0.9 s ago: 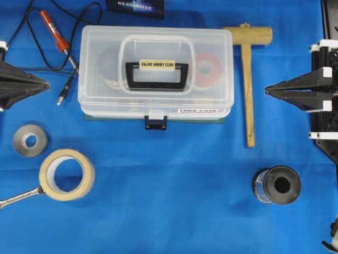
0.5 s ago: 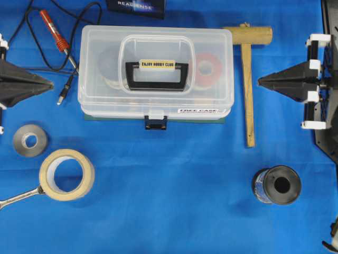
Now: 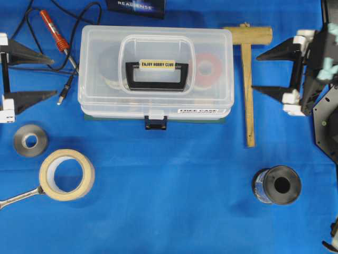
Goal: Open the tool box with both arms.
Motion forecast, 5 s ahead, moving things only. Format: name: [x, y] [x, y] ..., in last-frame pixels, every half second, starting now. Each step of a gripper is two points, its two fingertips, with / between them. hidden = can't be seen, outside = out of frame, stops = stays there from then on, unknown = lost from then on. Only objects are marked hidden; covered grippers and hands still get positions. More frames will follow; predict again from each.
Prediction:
clear plastic tool box lid: [156, 70] [156, 70] [157, 70] [158, 69] [157, 58] [158, 43] [158, 28] [159, 16] stops
robot's left gripper: [52, 60]/[56, 96] [61, 61]/[66, 98] [76, 55]/[85, 89] [77, 53]/[85, 88] [68, 37]/[79, 73] [64, 25]/[78, 61] outside/[76, 31] outside/[80, 6] outside outside outside
robot's right gripper: [252, 90]/[260, 55] [245, 92]/[254, 58] [232, 87]/[242, 54] [231, 85]/[241, 51] [235, 77]/[246, 41] [237, 72]/[248, 35] [239, 46]/[255, 10] [239, 21]/outside [237, 1]/outside outside outside

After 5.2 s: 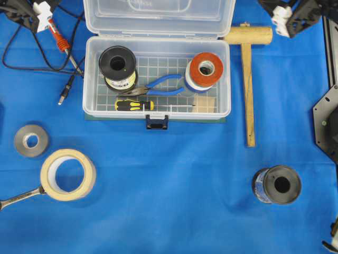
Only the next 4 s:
robot's left gripper: outside outside [59, 36]/[70, 73] [64, 75]/[64, 115] [42, 73]/[41, 114] [40, 76]/[39, 116] stops
robot's right gripper: outside [263, 7]/outside [244, 85]/[254, 48] [243, 119]/[245, 81] [269, 121]/[271, 82] [271, 122]/[273, 84] stops

